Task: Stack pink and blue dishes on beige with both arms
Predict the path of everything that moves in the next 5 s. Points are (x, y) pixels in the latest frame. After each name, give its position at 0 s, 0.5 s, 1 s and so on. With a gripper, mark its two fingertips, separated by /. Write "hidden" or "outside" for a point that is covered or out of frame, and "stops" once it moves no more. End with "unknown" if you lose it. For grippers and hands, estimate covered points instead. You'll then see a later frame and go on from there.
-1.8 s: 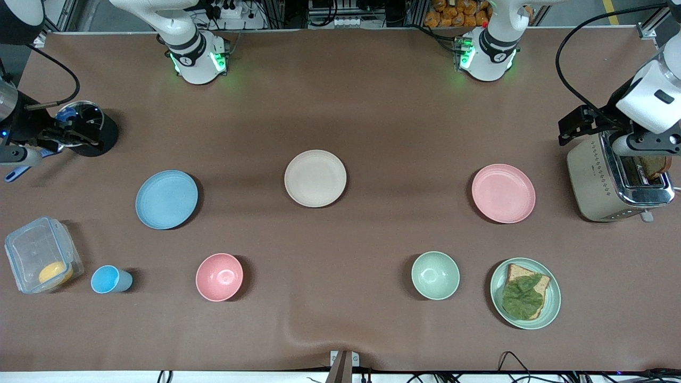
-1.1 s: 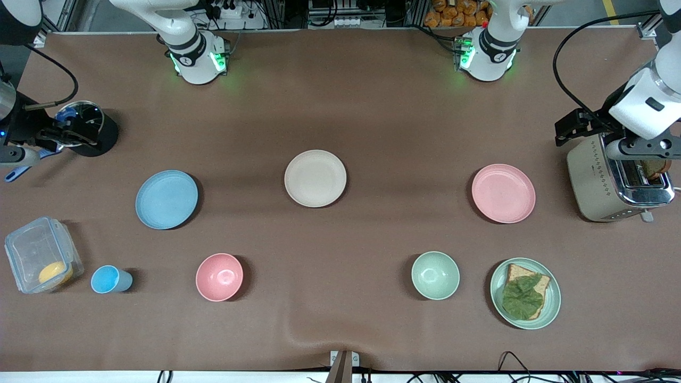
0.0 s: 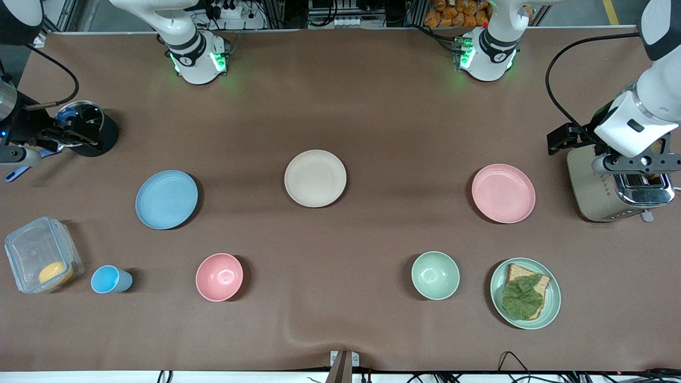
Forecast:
pink plate: (503, 194) (503, 194) (503, 194) (503, 194) (503, 194) (503, 194) (503, 194) (503, 194) (504, 197) (490, 201) (453, 202)
robot's left gripper: (551, 151)/(594, 151) (549, 157)/(591, 157) (548, 162)/(589, 161) (543, 173)/(581, 172) (531, 188)/(564, 185) (528, 194)/(557, 191) (528, 198)/(556, 197) (527, 199)/(548, 198) (531, 199)/(537, 199) (527, 200)/(529, 200) (486, 200)/(488, 200)
robot's right gripper: (59, 148)/(100, 147) (59, 148)/(100, 147) (59, 148)/(100, 147) (59, 149)/(100, 149) (77, 163)/(115, 162) (103, 190)/(134, 192) (119, 196)/(140, 203) (133, 197)/(147, 202) (138, 198)/(149, 202) (144, 201)/(145, 201) (142, 200)/(143, 201)

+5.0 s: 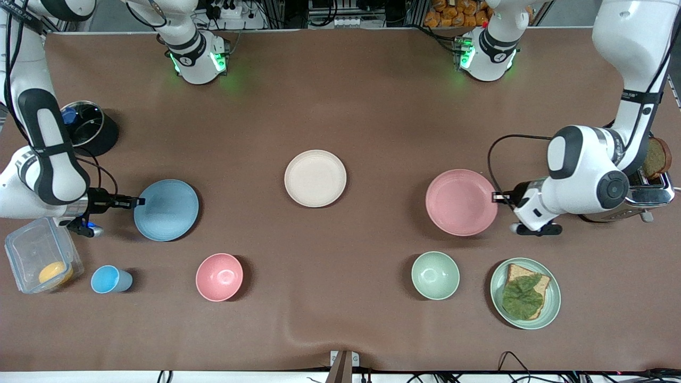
pink plate: (461, 202) (372, 185) (318, 179) stops
blue plate: (166, 210) (163, 210) (162, 210) (160, 206) (160, 196) (164, 187) (173, 180) (197, 174) (242, 173) (289, 173) (300, 172)
robot's left gripper: (492, 200)/(493, 200) (408, 183)/(410, 183) (344, 172)/(346, 172) (342, 172)/(343, 171) (342, 169)/(343, 169) (340, 170)/(341, 170) (337, 171)/(345, 170) (336, 183)/(362, 179) (413, 189)/(448, 182) (485, 163)/(528, 160) (538, 147)/(584, 144)
robot's right gripper: (142, 201)/(143, 201) (139, 201)/(140, 201) (137, 200)/(138, 200) (135, 197)/(136, 197) (135, 188)/(136, 188) (142, 182)/(142, 182) (147, 178)/(148, 178) (173, 177)/(174, 176) (208, 180)/(209, 180) (258, 181)/(259, 180) (273, 182)/(274, 182)

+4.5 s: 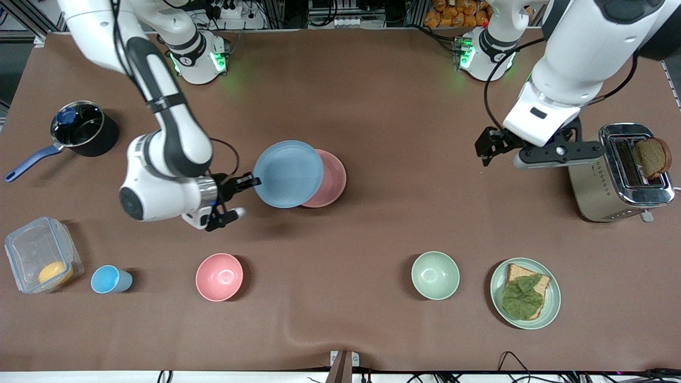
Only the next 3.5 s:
blue plate: (288, 173) (300, 172) (311, 171) (315, 174) stops
robot's left gripper: (485, 164)/(528, 160) (536, 147)/(583, 144) (579, 145)/(626, 143) (572, 140)/(618, 139) (571, 138)/(617, 137) (566, 137)/(612, 137) stops
robot's right gripper: (257, 181)/(258, 181) (273, 182)/(274, 182) (284, 179)/(285, 178) (281, 185)/(287, 181) (253, 194)/(278, 180) (175, 183)/(210, 173) (65, 154)/(110, 150) (56, 156)/(99, 150)

